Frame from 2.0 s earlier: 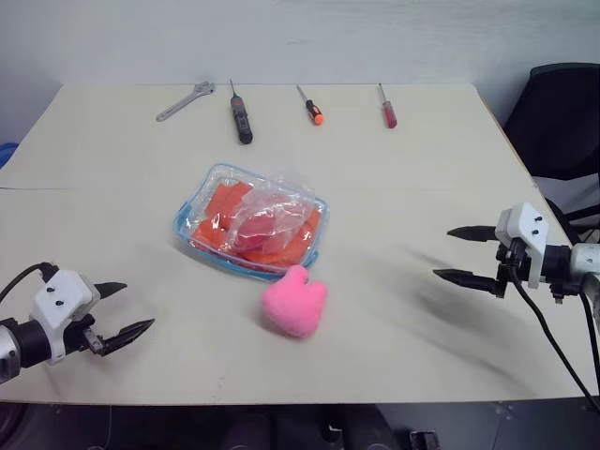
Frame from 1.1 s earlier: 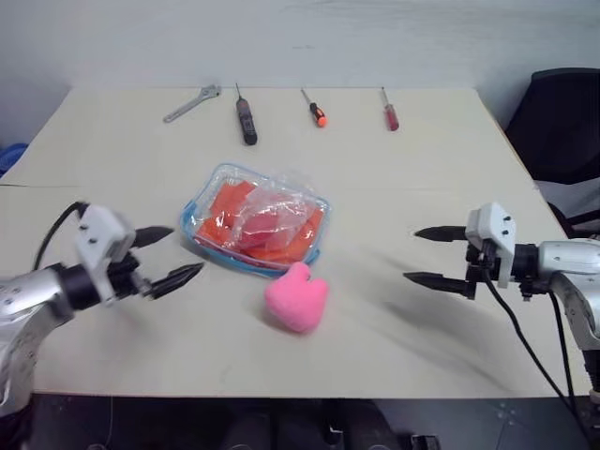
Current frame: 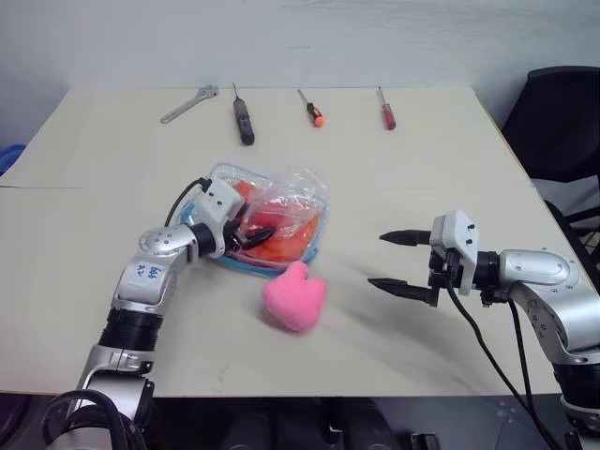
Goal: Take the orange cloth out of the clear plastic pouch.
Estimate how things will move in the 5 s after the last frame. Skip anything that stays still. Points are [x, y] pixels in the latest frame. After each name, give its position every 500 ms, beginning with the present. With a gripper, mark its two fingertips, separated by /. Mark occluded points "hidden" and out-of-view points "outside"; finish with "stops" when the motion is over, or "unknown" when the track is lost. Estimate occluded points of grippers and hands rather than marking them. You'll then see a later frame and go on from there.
clear plastic bag with red item: [278, 207] [219, 204] [37, 237] [50, 256] [55, 256] [56, 254] stops
clear pouch with blue trim: [252, 222] [252, 222] [252, 222] [252, 222] [253, 222] [259, 222] [265, 221] [292, 233] [314, 241] [320, 237] [325, 233]
orange cloth: [257, 224] [257, 224] [257, 224] [257, 224] [258, 224] [263, 224] [268, 224] [294, 236] [316, 246] [323, 240] [329, 235]
pink plush keychain: [294, 301] [294, 301] [294, 301] [294, 301] [295, 301] [301, 299] [306, 298] [341, 318] [384, 359] [375, 353] [366, 347]
left gripper: [260, 206]/[277, 229] [206, 218]/[216, 224] [35, 254]/[42, 255] [50, 255]/[58, 266] [132, 223]/[151, 264] [166, 231]/[178, 257] [199, 239]/[204, 250] [238, 252]/[240, 258] [256, 252]/[257, 262] [254, 238]/[253, 262] [252, 224]/[249, 262]
right gripper: [379, 237]/[367, 279] [368, 230]/[358, 275] [340, 229]/[338, 278] [342, 230]/[340, 276] [350, 235]/[347, 280] [356, 238]/[350, 282] [361, 241]/[353, 285] [368, 243]/[358, 287] [374, 242]/[365, 285] [375, 238]/[364, 281] [376, 234]/[364, 277]

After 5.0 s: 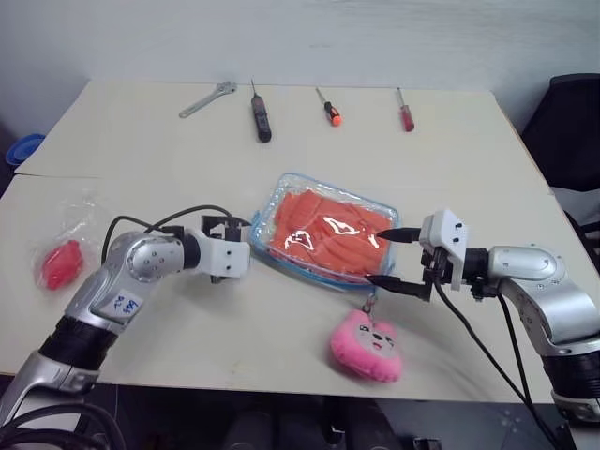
clear pouch with blue trim: [325, 233] [328, 233] [325, 224] [319, 222] [315, 221] stops
orange cloth: [329, 235] [330, 235] [328, 226] [322, 223] [318, 222] stops
pink plush keychain: [366, 347] [366, 347] [372, 329] [373, 321] [374, 321] [373, 320] [371, 318] [364, 316] [354, 314] [347, 307] [347, 307]
left gripper: [252, 224]/[249, 262] [264, 237]/[264, 254] [279, 240]/[281, 247] [271, 248]/[274, 262] [256, 258]/[261, 284] [294, 273]/[295, 305] [352, 295]/[345, 326] [353, 307]/[345, 329] [338, 307]/[336, 317] [330, 302]/[329, 311] [331, 301]/[330, 310]
right gripper: [376, 234]/[364, 277] [376, 240]/[362, 281] [376, 241]/[363, 282] [371, 232]/[361, 274] [362, 220]/[358, 263] [370, 211]/[368, 254] [387, 220]/[384, 263] [381, 224]/[381, 267] [363, 228]/[367, 272] [364, 229]/[367, 262] [366, 221]/[370, 266]

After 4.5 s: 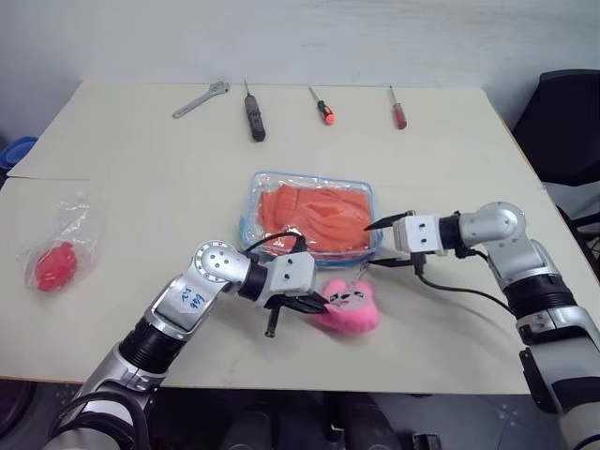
clear pouch with blue trim: [313, 221] [313, 221] [308, 217] [307, 217] [307, 219] [301, 225] [307, 226] [305, 226] [307, 223] [310, 217] [305, 217]
orange cloth: [316, 221] [316, 221] [311, 218] [311, 218] [312, 219] [304, 224] [309, 225] [306, 225] [309, 224] [312, 219] [307, 217]
pink plush keychain: [347, 307] [347, 307] [347, 307] [296, 303] [211, 297] [194, 297] [202, 293] [201, 295] [204, 301] [216, 291] [217, 291]
left gripper: [330, 302]/[329, 311] [331, 301]/[330, 310] [331, 300]/[331, 310] [276, 299]/[277, 307] [185, 297]/[188, 304] [169, 295]/[177, 305] [163, 242]/[179, 261] [240, 242]/[247, 266] [252, 251]/[253, 258] [258, 242]/[262, 247] [257, 241]/[261, 246]
right gripper: [364, 229]/[367, 262] [366, 221]/[370, 266] [368, 233]/[370, 245] [369, 237]/[372, 241] [372, 238]/[375, 242] [367, 231]/[370, 243] [375, 231]/[377, 273] [355, 260]/[357, 304] [355, 266]/[354, 308] [350, 265]/[350, 297] [322, 240]/[321, 255]

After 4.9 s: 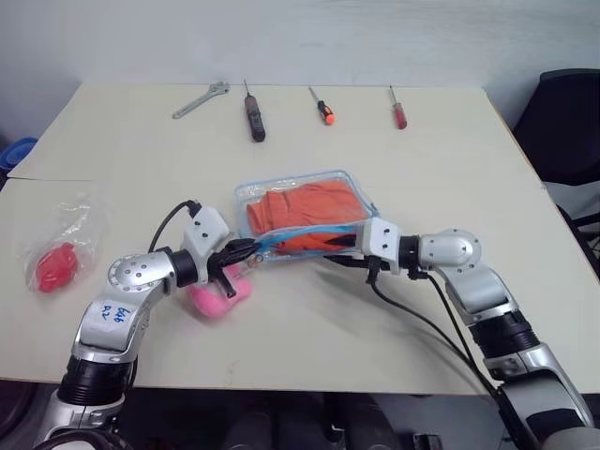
clear pouch with blue trim: [306, 217] [301, 217] [298, 216] [300, 216] [298, 213] [299, 209] [304, 204] [300, 207] [287, 213] [277, 217] [284, 228]
orange cloth: [307, 217] [303, 217] [301, 216] [303, 216] [301, 213] [306, 211] [324, 234] [378, 258] [403, 245] [416, 223] [400, 219]
pink plush keychain: [217, 291] [217, 291] [217, 291] [217, 291] [217, 291] [232, 280] [248, 269] [239, 272] [229, 285] [223, 287] [232, 312]
left gripper: [257, 240]/[262, 245] [257, 244]/[261, 249] [257, 246]/[261, 251] [258, 242]/[261, 247] [259, 241]/[263, 246] [267, 227]/[273, 231] [260, 222]/[264, 226] [245, 234]/[248, 238] [235, 251]/[238, 256] [229, 254]/[232, 259] [248, 276]/[251, 280]
right gripper: [323, 242]/[322, 257] [319, 232]/[317, 248] [318, 226]/[317, 243] [314, 233]/[313, 250] [313, 234]/[313, 244] [317, 237]/[317, 243] [338, 254]/[338, 260] [403, 253]/[404, 259] [434, 239]/[433, 244] [437, 241]/[435, 247] [405, 236]/[399, 246]

